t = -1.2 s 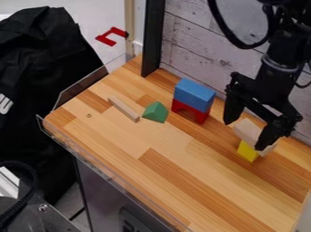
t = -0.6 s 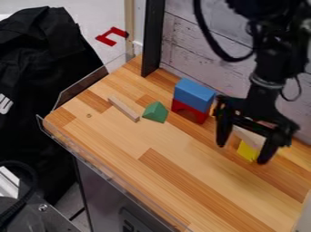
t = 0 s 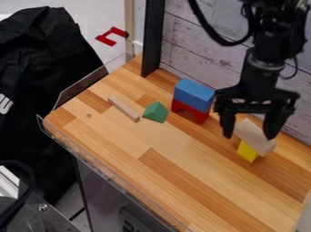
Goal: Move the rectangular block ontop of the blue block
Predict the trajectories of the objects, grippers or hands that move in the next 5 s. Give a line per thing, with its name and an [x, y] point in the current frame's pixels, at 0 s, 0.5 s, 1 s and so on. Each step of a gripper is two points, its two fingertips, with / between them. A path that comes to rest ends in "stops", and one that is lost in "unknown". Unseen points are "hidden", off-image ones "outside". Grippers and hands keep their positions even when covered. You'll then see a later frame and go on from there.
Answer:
wide natural wood rectangular block: [255, 137] [255, 137] [255, 137] [255, 137] [254, 137] [254, 136] [246, 124] [227, 97] [208, 70] [203, 75] [200, 78]
black two-finger gripper: [227, 138]/[270, 139] [241, 136]/[279, 132] [250, 144]/[284, 135] [250, 146]/[281, 135] [246, 149]/[274, 136] [244, 147]/[268, 135] [240, 132]/[258, 122] [220, 106]/[237, 95] [201, 79]/[217, 67] [197, 85]/[212, 73] [194, 87]/[209, 77]

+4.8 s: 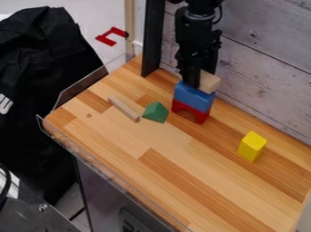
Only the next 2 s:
black two-finger gripper: [194, 88]/[209, 77] [194, 87]/[209, 76] [192, 91]/[207, 80] [192, 87]/[212, 74] [194, 74]/[218, 62]

